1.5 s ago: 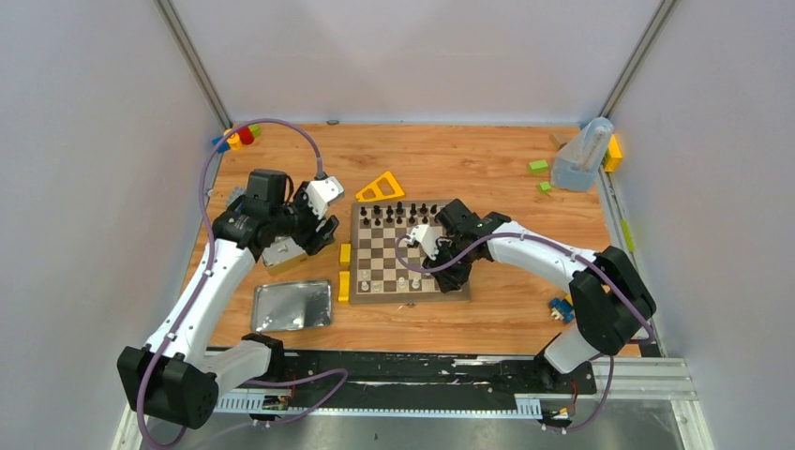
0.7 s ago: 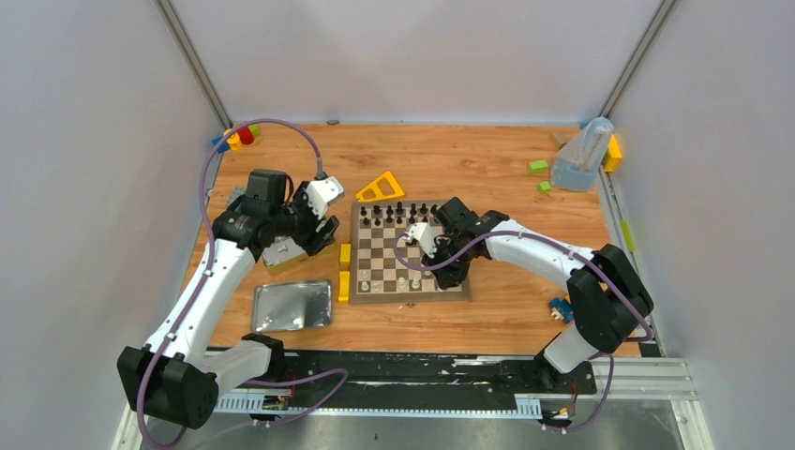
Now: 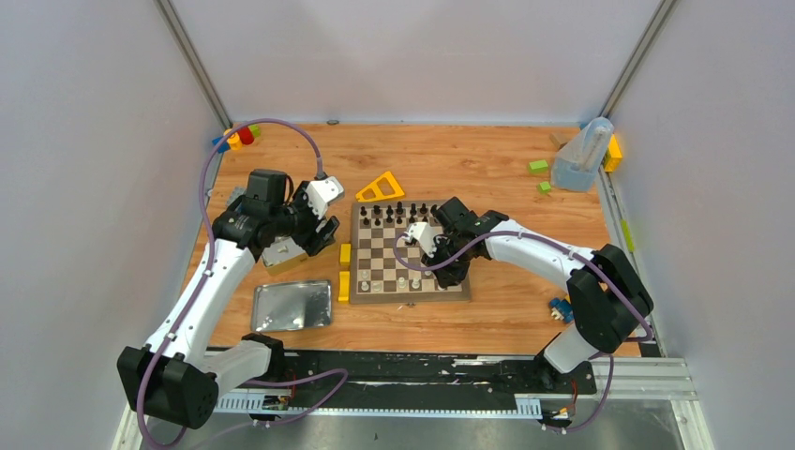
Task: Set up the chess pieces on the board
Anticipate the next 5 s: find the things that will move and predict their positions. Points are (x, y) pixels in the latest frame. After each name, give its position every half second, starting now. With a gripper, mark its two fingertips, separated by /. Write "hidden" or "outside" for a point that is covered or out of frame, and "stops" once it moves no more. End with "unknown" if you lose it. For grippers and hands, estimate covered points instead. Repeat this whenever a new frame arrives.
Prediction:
open metal tin with yellow sides: (293, 246) (293, 246) (293, 246) (293, 246) (293, 246) (295, 245) (297, 242) (297, 236) (297, 230) (298, 226) (298, 224)
robot's left gripper: (317, 217)/(334, 239) (317, 217)/(334, 239) (317, 217)/(334, 240) (317, 217)/(334, 240) (317, 217)/(334, 240) (300, 208)/(325, 235) (269, 232)/(296, 244) (267, 243)/(290, 247) (266, 225)/(291, 229) (279, 219)/(291, 221) (285, 217)/(288, 218)
robot's right gripper: (442, 285)/(443, 283) (441, 284)/(442, 281) (441, 284)/(442, 281) (441, 284)/(442, 282) (440, 286)/(443, 278) (435, 270)/(439, 259) (440, 257)/(444, 248) (438, 257)/(442, 248) (438, 260)/(441, 251) stops

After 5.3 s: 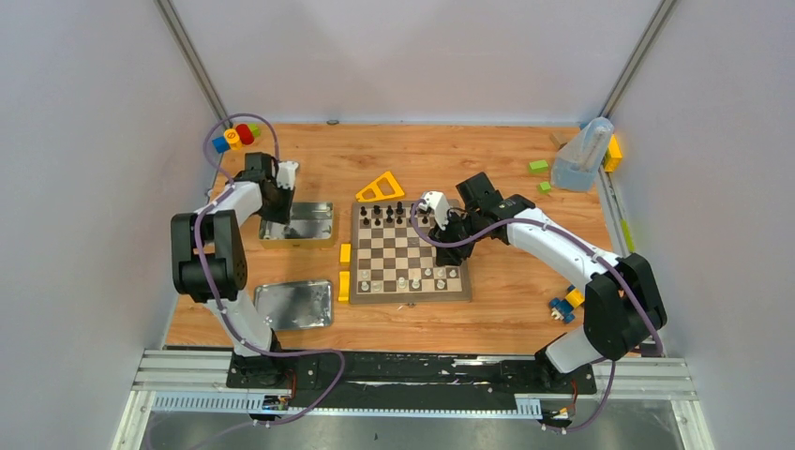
white chess pawn: (276, 229) hidden hidden hidden (401, 256) (388, 252) (388, 252) hidden hidden hidden hidden
robot's left gripper: (284, 221)/(287, 222) (307, 211)/(310, 213) (406, 227)/(408, 231) (412, 245)/(417, 250) (399, 235)/(410, 250) (354, 221)/(367, 236) (375, 235)/(384, 251) (386, 239)/(392, 255) (386, 243)/(390, 255) (386, 248)/(388, 255) (387, 252)/(387, 254)
robot's right gripper: (437, 263)/(441, 255) (439, 261)/(443, 254) (473, 234)/(479, 228) (477, 233)/(484, 228) (466, 237)/(472, 231) (423, 242)/(427, 236) (433, 242)/(437, 236) (437, 246)/(442, 240) stops

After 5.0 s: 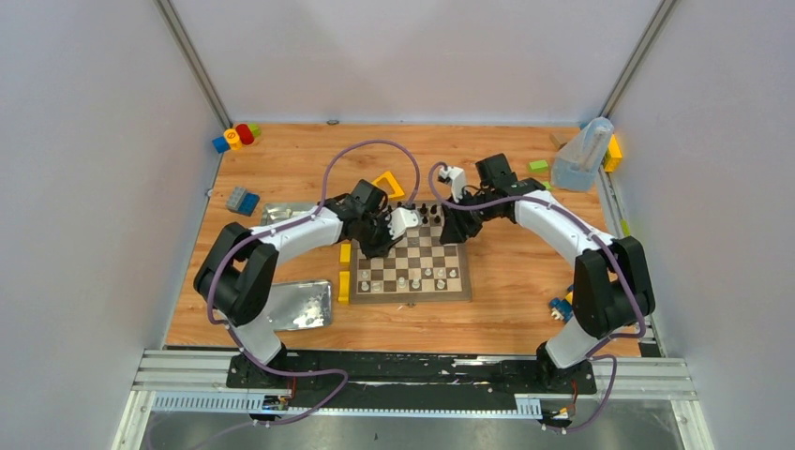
white chess pawn: hidden hidden (414, 232) (414, 232) (414, 232) (414, 232) (417, 232) hidden (414, 268) stops
robot's left gripper: (386, 253)/(387, 255) (403, 244)/(404, 247) (415, 240)/(416, 243) (415, 239)/(416, 242) (415, 239)/(415, 242) (414, 239)/(416, 242) (384, 212)/(394, 233) (314, 198)/(333, 212) (285, 200)/(307, 210) stops
robot's right gripper: (442, 241)/(446, 236) (429, 229)/(431, 226) (416, 234)/(418, 232) (416, 235)/(417, 234) (416, 237)/(417, 236) (417, 237)/(417, 237) (422, 235)/(423, 234) (410, 248)/(411, 247) (413, 263)/(414, 261) (414, 267)/(414, 265) (416, 271)/(417, 269)

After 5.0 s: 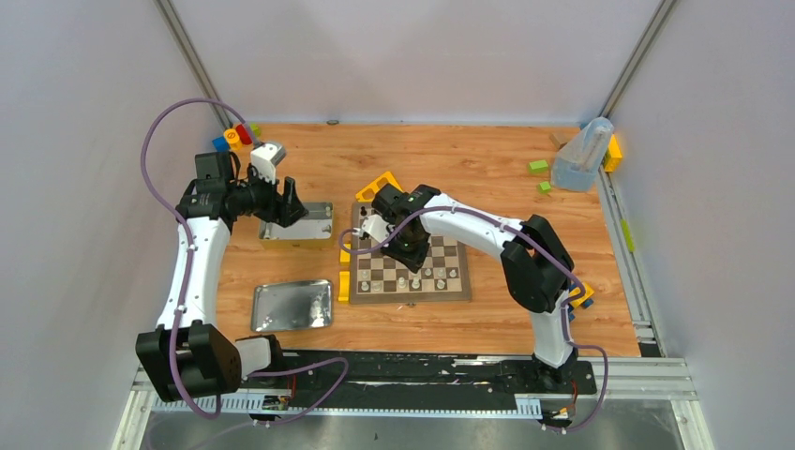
robot's left gripper: (285, 201)/(307, 211) (285, 201)/(307, 211) (286, 202)/(307, 212) (286, 202)/(308, 212) (286, 209)/(306, 220) (278, 216)/(294, 223) (281, 217)/(293, 221) (287, 211)/(293, 213) (290, 213)/(290, 213) (293, 205)/(293, 205) (365, 218)/(365, 218)
robot's right gripper: (416, 271)/(416, 269) (417, 273)/(417, 271) (416, 275)/(418, 269) (411, 273)/(416, 261) (415, 242)/(421, 232) (433, 228)/(440, 218) (434, 234)/(441, 225) (434, 235)/(441, 226) (434, 235)/(441, 226) (430, 236)/(436, 227) (403, 220)/(408, 211)

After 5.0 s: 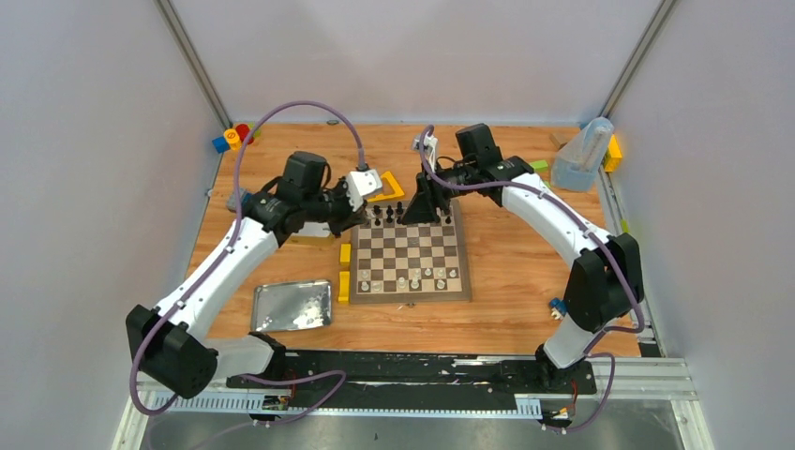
robot's left gripper: (366, 219)/(366, 219) (392, 237)/(392, 237) (392, 236)/(392, 236) (391, 233)/(391, 236) (387, 206)/(396, 228) (416, 196)/(422, 209) (425, 193)/(428, 197) stops
robot's right gripper: (403, 220)/(407, 211) (400, 222)/(401, 216) (395, 231)/(396, 227) (394, 231)/(395, 230) (416, 211)/(417, 210) (429, 196)/(429, 195) stops

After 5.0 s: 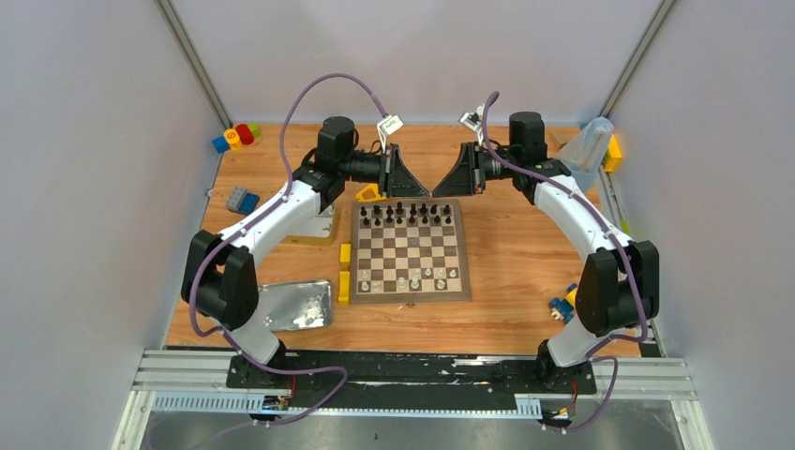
white chess pawn: (431, 193) hidden hidden hidden (400, 264) (402, 272) stops
robot's left gripper: (429, 195)/(429, 195) (419, 209)/(419, 209) (383, 245)/(383, 245) (395, 254)/(395, 254) (402, 264)/(402, 264) (404, 271)/(404, 271) (403, 274)/(403, 274) (402, 273)/(402, 273) (402, 270)/(404, 277) stops
robot's right gripper: (433, 192)/(433, 191) (445, 188)/(446, 185) (486, 193)/(491, 187) (494, 195)/(500, 189) stops

